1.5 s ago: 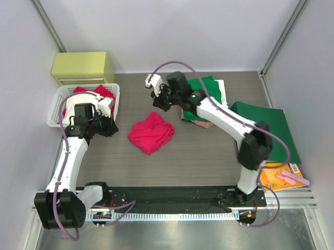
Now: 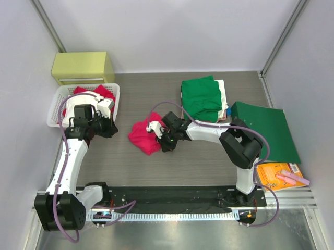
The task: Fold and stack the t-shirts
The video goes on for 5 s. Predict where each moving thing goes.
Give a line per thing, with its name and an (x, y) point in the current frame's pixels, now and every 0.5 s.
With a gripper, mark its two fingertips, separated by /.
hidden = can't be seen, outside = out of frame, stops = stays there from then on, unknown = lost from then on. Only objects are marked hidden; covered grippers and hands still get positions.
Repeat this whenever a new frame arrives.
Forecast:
green-topped stack of folded t-shirts: (203, 101) (203, 101) (203, 101) (203, 101) (203, 102) (203, 103) (203, 104) (204, 109) stops
robot's left gripper: (118, 130)/(118, 130) (122, 133)/(122, 133) (127, 132)/(127, 132) (131, 137)/(138, 140) (131, 137)/(138, 140) (123, 132)/(135, 137) stops
robot's right gripper: (163, 151)/(163, 151) (168, 131)/(168, 130) (196, 115)/(207, 106) (187, 124)/(194, 116) (187, 96)/(197, 88) (196, 99)/(209, 93) (198, 104)/(212, 101) (202, 125)/(217, 121) (206, 123)/(221, 119) (196, 85)/(211, 81) (195, 102)/(210, 98)

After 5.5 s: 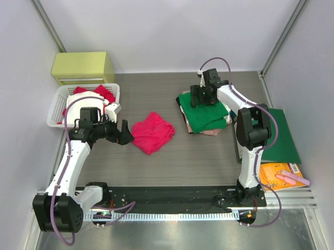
green-topped stack of folded t-shirts: (204, 112) (206, 120) (208, 128) stops
robot's left gripper: (122, 133)/(134, 138) (122, 134)/(134, 138) (122, 134)/(134, 138) (122, 134)/(134, 138) (130, 135)/(139, 138) (137, 129)/(146, 131) (137, 122)/(146, 124) (135, 123)/(146, 126) (134, 115)/(134, 115) (147, 129)/(147, 129) (154, 119)/(154, 119)
robot's right gripper: (193, 106)/(207, 104) (197, 117)/(211, 114) (201, 127)/(215, 124) (204, 99)/(221, 93) (186, 126)/(198, 116) (171, 140)/(175, 130) (168, 153)/(172, 145) (168, 154)/(172, 145) (170, 156)/(174, 146) stops

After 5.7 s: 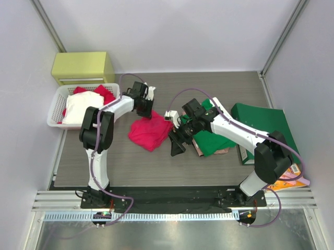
robot's left gripper: (151, 118)/(151, 118) (141, 118)/(141, 118) (134, 116)/(134, 116) (131, 127)/(142, 126) (133, 133)/(143, 131) (135, 132)/(144, 131) (135, 133)/(144, 130) (138, 133)/(139, 133) (140, 134)/(140, 133) (141, 134)/(142, 133) (146, 126)/(146, 126)
robot's right gripper: (172, 155)/(176, 145) (172, 155)/(176, 145) (173, 156)/(178, 146) (174, 156)/(179, 146) (172, 157)/(176, 147) (159, 144)/(167, 136) (159, 125)/(172, 122) (156, 123)/(163, 125) (159, 127)/(162, 128) stops

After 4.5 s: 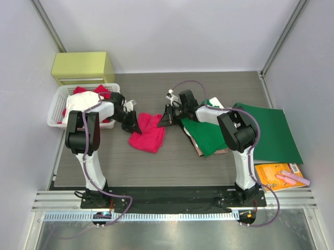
red folded t-shirt: (148, 132) (148, 131) (149, 129) (159, 125) (170, 123) (174, 124) (181, 125) (187, 127) (193, 126) (201, 128) (209, 131)
robot's left gripper: (141, 134)/(142, 133) (145, 125)/(146, 125) (146, 122)/(146, 122) (158, 115)/(158, 115) (165, 114)/(166, 114) (167, 112)/(168, 112) (174, 112)/(174, 112) (180, 115)/(180, 115) (186, 116)/(187, 116) (194, 119)/(194, 119) (201, 122)/(201, 122)
robot's right gripper: (159, 127)/(159, 127) (159, 128)/(159, 128) (159, 126)/(159, 125) (167, 129)/(167, 129) (181, 130)/(181, 130) (188, 134)/(188, 134) (194, 135)/(194, 135) (198, 138)/(198, 137) (206, 133)/(206, 133) (215, 131)/(215, 130) (225, 134)/(226, 134)

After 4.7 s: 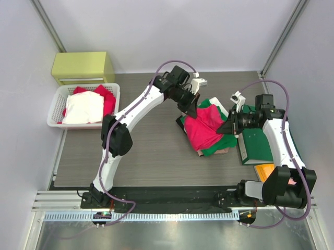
red folded t-shirt: (204, 128) (212, 133) stops
robot's left gripper: (197, 117)/(197, 117) (203, 124)/(203, 124) (205, 125)/(205, 125) (197, 119)/(201, 122) (188, 115)/(193, 117) (181, 110)/(187, 113) (188, 122)/(193, 124) (196, 126)/(201, 127) (201, 130)/(204, 130) stops
robot's right gripper: (218, 131)/(218, 131) (227, 134)/(228, 134) (230, 136)/(230, 136) (229, 136)/(236, 134) (231, 136)/(238, 133) (237, 134)/(248, 129) (234, 134)/(244, 130) (235, 135)/(244, 131) (235, 136)/(244, 133) stops

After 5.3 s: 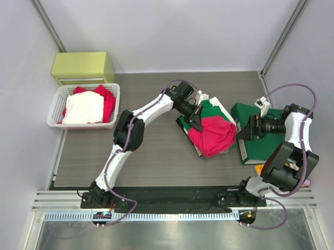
red folded t-shirt: (212, 135) (211, 136) (210, 137) (209, 129) (209, 122) (208, 125) stops
robot's left gripper: (203, 132)/(203, 132) (202, 133)/(202, 133) (202, 133)/(202, 133) (202, 123)/(202, 123) (198, 117)/(198, 117) (199, 118)/(199, 118) (198, 119)/(201, 121) (192, 119)/(198, 122) (168, 110)/(172, 112) (126, 108)/(126, 108) (116, 109)/(116, 109)
robot's right gripper: (235, 136)/(243, 132) (223, 138)/(228, 134) (224, 137)/(224, 137) (224, 134)/(224, 134) (225, 126)/(225, 125) (224, 132)/(224, 131) (219, 137)/(226, 134) (222, 137)/(231, 133) (229, 132)/(232, 130) (213, 122)/(213, 122) (206, 126)/(206, 126)

